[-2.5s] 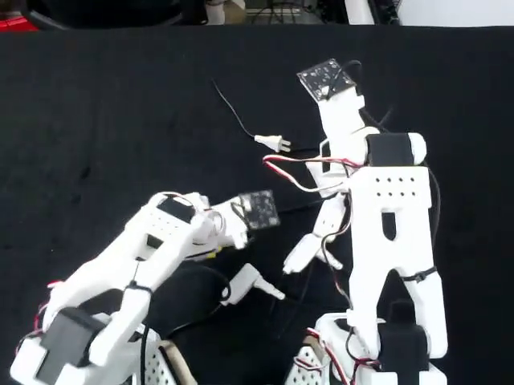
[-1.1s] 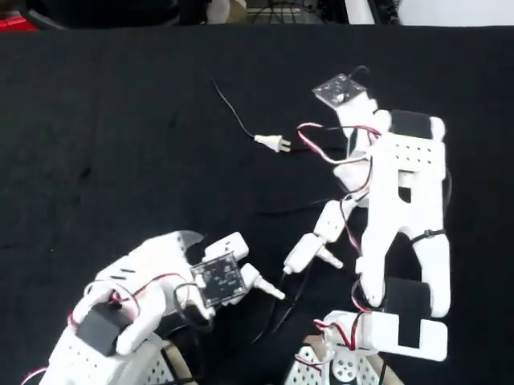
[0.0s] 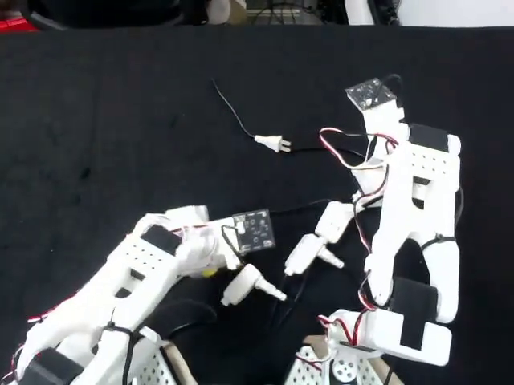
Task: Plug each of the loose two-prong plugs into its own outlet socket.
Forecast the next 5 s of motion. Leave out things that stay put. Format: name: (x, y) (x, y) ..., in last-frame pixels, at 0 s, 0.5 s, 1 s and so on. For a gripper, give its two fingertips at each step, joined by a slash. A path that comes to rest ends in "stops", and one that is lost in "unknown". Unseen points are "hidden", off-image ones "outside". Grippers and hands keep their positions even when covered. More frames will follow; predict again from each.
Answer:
white outlet socket: hidden hidden hidden hidden hidden (212, 222) hidden (198, 217) stops
left gripper: (206, 223)/(218, 267) (212, 228)/(232, 269) (218, 233)/(245, 271) (217, 234)/(236, 257) (203, 221)/(219, 238) (186, 205)/(201, 217) (195, 201)/(227, 224) (192, 206)/(218, 223) (175, 209)/(203, 227) (142, 223)/(168, 236) (133, 240)/(153, 248)
right gripper: (363, 201)/(389, 190) (362, 201)/(388, 190) (361, 201)/(386, 191) (361, 201)/(386, 191) (361, 201)/(386, 191) (361, 201)/(386, 191) (361, 201)/(386, 191) (361, 201)/(386, 191) (346, 191)/(370, 180) (319, 167)/(338, 151) (284, 150)/(298, 132)

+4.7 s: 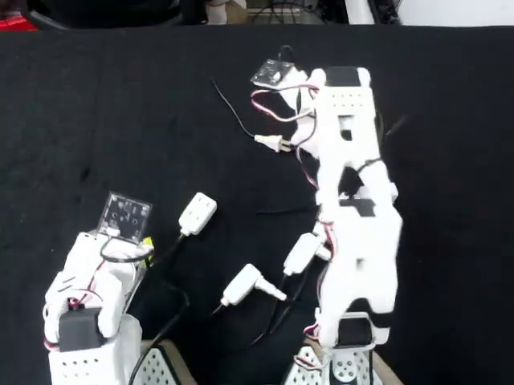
left gripper: (126, 233)/(149, 240) (137, 245)/(155, 254) (139, 247)/(156, 256) (139, 247)/(156, 256) (141, 249)/(156, 258) stops
right gripper: (308, 155)/(324, 137) (268, 148)/(280, 129) (266, 152)/(275, 134) (266, 151)/(271, 139) (257, 162)/(263, 151) (237, 201)/(242, 191) (218, 225)/(221, 214) (214, 226)/(218, 215) (217, 222)/(221, 211) (233, 214)/(238, 203) (224, 210)/(232, 201)

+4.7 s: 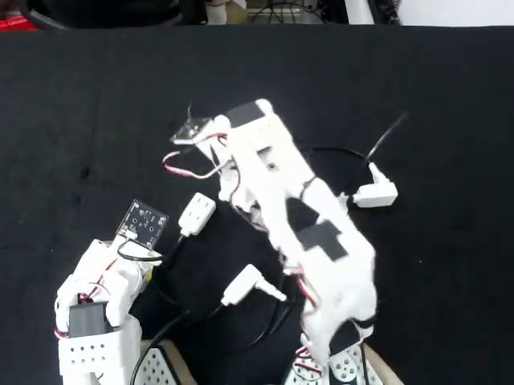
white two-prong plug: hidden hidden hidden (191, 199) (195, 197) (191, 205) (188, 210) (191, 209) hidden hidden hidden
left gripper: (142, 250)/(157, 259) (142, 250)/(157, 259) (142, 250)/(157, 259) (142, 250)/(157, 259) (142, 250)/(157, 259) (118, 214)/(146, 212) (115, 189)/(152, 182) (136, 187)/(174, 185) (96, 213)/(132, 210) (104, 222)/(137, 222) (104, 222)/(137, 222)
right gripper: (243, 210)/(248, 200) (212, 210)/(221, 201) (201, 209)/(210, 200) (190, 209)/(200, 199) (192, 207)/(202, 198) (186, 212)/(197, 200) (182, 217)/(194, 203) (188, 218)/(198, 205) (200, 218)/(210, 208) (203, 217)/(214, 207) (207, 213)/(218, 204)

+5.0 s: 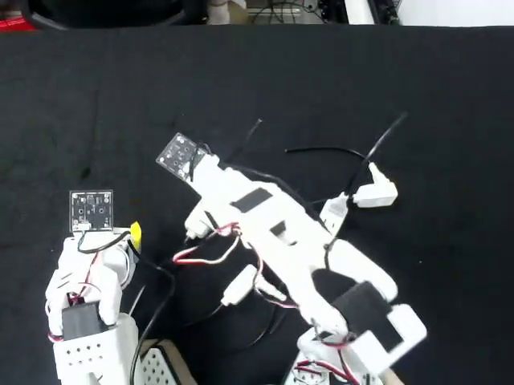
white outlet socket: (202, 218) (231, 232) (260, 231) stops
left gripper: (104, 222)/(137, 222) (105, 224)/(137, 224) (105, 221)/(137, 220) (114, 219)/(142, 220) (117, 232)/(137, 234) (119, 248)/(130, 251) (115, 253)/(124, 257) stops
right gripper: (207, 213)/(218, 204) (233, 222)/(244, 214) (262, 217)/(274, 211) (297, 218)/(331, 204) (311, 230)/(338, 219) (320, 245)/(333, 240) (355, 249)/(365, 249) stops

